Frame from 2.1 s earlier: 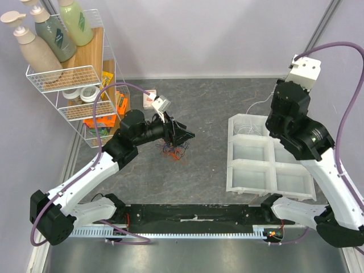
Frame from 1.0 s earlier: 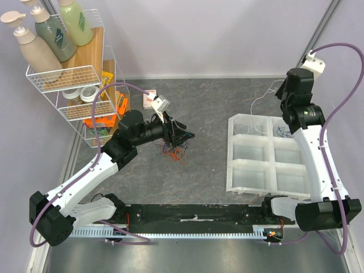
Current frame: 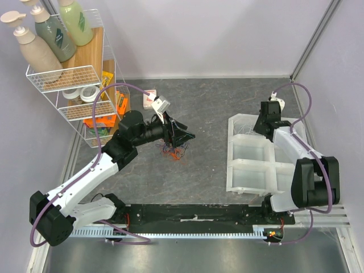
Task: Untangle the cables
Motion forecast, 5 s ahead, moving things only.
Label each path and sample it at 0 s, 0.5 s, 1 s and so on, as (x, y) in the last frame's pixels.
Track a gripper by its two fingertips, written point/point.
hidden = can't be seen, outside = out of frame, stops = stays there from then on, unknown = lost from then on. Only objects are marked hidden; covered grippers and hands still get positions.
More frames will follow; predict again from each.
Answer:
orange cable: (175, 153) (175, 153) (175, 153) (175, 153) (175, 153) (175, 153) (175, 153) (176, 154) (179, 156) (188, 148) (196, 139)
black cable: (177, 148) (177, 148) (177, 148) (177, 148) (177, 148) (177, 148) (177, 148) (178, 149) (183, 151) (191, 148) (199, 145)
long purple cable: (174, 144) (174, 144) (174, 144) (174, 144) (174, 144) (174, 144) (174, 144) (176, 146) (181, 149) (188, 152) (196, 155)
short purple cable: (175, 146) (175, 146) (175, 146) (175, 146) (175, 146) (175, 146) (175, 146) (177, 147) (182, 150) (189, 151) (197, 153)
robot's left gripper: (188, 127)/(195, 135) (188, 127)/(195, 135) (188, 128)/(195, 136) (188, 128)/(195, 136) (188, 129)/(195, 136) (180, 126)/(188, 130) (158, 119)/(168, 120) (170, 126)/(180, 128) (185, 137)/(193, 139) (198, 152)/(198, 152) (193, 141)/(193, 141)
robot's right gripper: (260, 129)/(260, 129) (257, 123)/(262, 124) (247, 121)/(254, 123) (245, 130)/(247, 131) (246, 126)/(255, 127) (221, 118)/(238, 118) (179, 156)/(187, 154) (186, 160)/(186, 160) (189, 160)/(189, 160) (195, 138)/(195, 138) (213, 109)/(213, 109)

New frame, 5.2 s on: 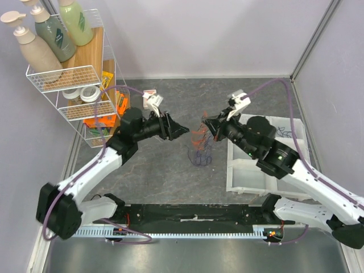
orange cable: (201, 135) (195, 140) (199, 135) (183, 141) (180, 135) (183, 128) (184, 129) (184, 126) (187, 124) (185, 135) (185, 139)
black cable: (202, 143) (200, 139) (204, 139) (189, 148) (183, 151) stops
long purple cable: (200, 157) (197, 159) (199, 158) (190, 161) (187, 162) stops
short purple cable: (201, 154) (198, 155) (200, 154) (189, 158) (185, 158) stops
robot's left gripper: (182, 127)/(189, 130) (191, 133)/(196, 137) (188, 129)/(188, 129) (175, 126)/(175, 126) (175, 127)/(175, 127) (170, 124)/(170, 124) (171, 125)/(171, 125) (173, 125)/(173, 125) (167, 122)/(167, 122) (150, 116)/(150, 116) (169, 123)/(169, 123)
robot's right gripper: (203, 119)/(203, 119) (202, 121)/(202, 121) (218, 114)/(218, 114) (193, 142)/(203, 137) (188, 139)/(202, 128) (193, 149)/(196, 147) (196, 139)/(205, 134) (190, 128)/(193, 127) (221, 122)/(221, 122) (266, 131)/(266, 131) (209, 134)/(222, 127)

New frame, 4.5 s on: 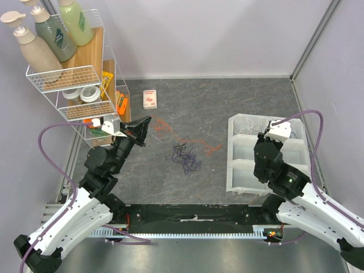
orange cable: (185, 136) (186, 139) (187, 140) (204, 131) (234, 123) (250, 139) (263, 142) (264, 146) (255, 169) (253, 176) (253, 177)
robot's left gripper: (150, 116)/(150, 116) (170, 124)/(170, 124) (175, 126)/(175, 126) (168, 120)/(176, 128) (168, 120)/(176, 127) (168, 120)/(177, 128) (169, 121)/(178, 128) stops
robot's right gripper: (267, 131)/(267, 131) (201, 137)/(215, 128) (176, 145)/(184, 133) (194, 127)/(194, 127) (247, 100)/(247, 100) (258, 118)/(258, 118) (269, 102)/(269, 102) (262, 125)/(262, 125) (249, 157)/(249, 157) (250, 172)/(250, 172) (231, 162)/(247, 165)

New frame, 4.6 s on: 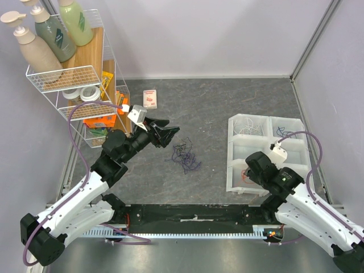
black cable: (183, 150) (183, 150) (183, 150) (183, 150) (183, 150) (183, 150) (189, 142) (187, 146) (192, 145) (198, 122) (198, 102)
long purple cable: (187, 162) (187, 162) (187, 162) (187, 162) (187, 162) (187, 162) (190, 162) (192, 165) (196, 167) (195, 164) (196, 164)
short purple cable: (185, 158) (185, 158) (185, 158) (185, 158) (185, 158) (185, 158) (189, 154) (188, 158) (194, 158) (195, 138) (188, 125)
robot's left gripper: (170, 121)/(179, 127) (171, 121)/(180, 125) (171, 126)/(180, 127) (172, 125)/(182, 126) (175, 127)/(185, 129) (179, 128)/(188, 130) (185, 129)/(191, 135) (188, 131)/(192, 139) (201, 144)/(202, 149) (207, 130)/(207, 130) (192, 127)/(192, 127)
robot's right gripper: (247, 170)/(255, 175) (218, 159)/(233, 159) (190, 139)/(198, 138) (182, 141)/(187, 140) (190, 135)/(196, 134) (187, 142)/(187, 142) (194, 134)/(194, 134) (189, 135)/(189, 135) (181, 133)/(181, 133) (199, 95)/(199, 95) (213, 73)/(213, 73)

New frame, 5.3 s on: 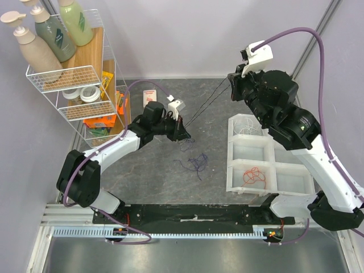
black cable: (205, 106) (207, 95) (226, 45) (241, 86) hidden (246, 138) (247, 143) (250, 147) (254, 149) (254, 150) (249, 149)
short purple cable: (187, 143) (176, 150) (166, 150) stops
robot's left gripper: (190, 136)/(190, 136) (189, 139)/(189, 139) (182, 142)/(182, 142) (175, 151)/(177, 152) (174, 148)/(179, 150) (174, 147)/(180, 149) (174, 149)/(179, 150) (173, 150)/(179, 151) (175, 146)/(181, 147) stops
robot's right gripper: (231, 73)/(231, 73) (237, 40)/(237, 40) (234, 24)/(234, 24) (279, 15)/(279, 15) (297, 62)/(297, 62) (280, 90)/(280, 90) (274, 111)/(274, 111) (278, 117)/(278, 117) (291, 120)/(291, 120) (264, 119)/(264, 119) (247, 127)/(247, 127)

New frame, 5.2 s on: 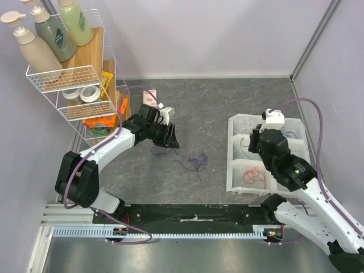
short purple cable: (164, 151) (164, 151) (164, 151) (164, 151) (164, 151) (165, 149) (195, 130) (202, 126) (200, 135) (209, 140) (211, 139)
robot's left gripper: (173, 145)/(178, 147) (167, 139)/(174, 141) (159, 154)/(168, 155) (155, 150)/(166, 149) (155, 152)/(165, 150) (168, 151)/(169, 151) (187, 132)/(187, 132) (200, 127)/(200, 127) (202, 131)/(202, 131) (204, 135)/(204, 135) (204, 130)/(204, 130)
robot's right gripper: (251, 135)/(251, 135) (258, 144)/(258, 144) (251, 146)/(253, 146) (237, 134)/(257, 132) (224, 137)/(242, 134) (219, 142)/(237, 138) (213, 143)/(228, 138) (219, 128)/(234, 119) (211, 128)/(220, 120) (208, 128)/(213, 125) (216, 125)/(216, 125)

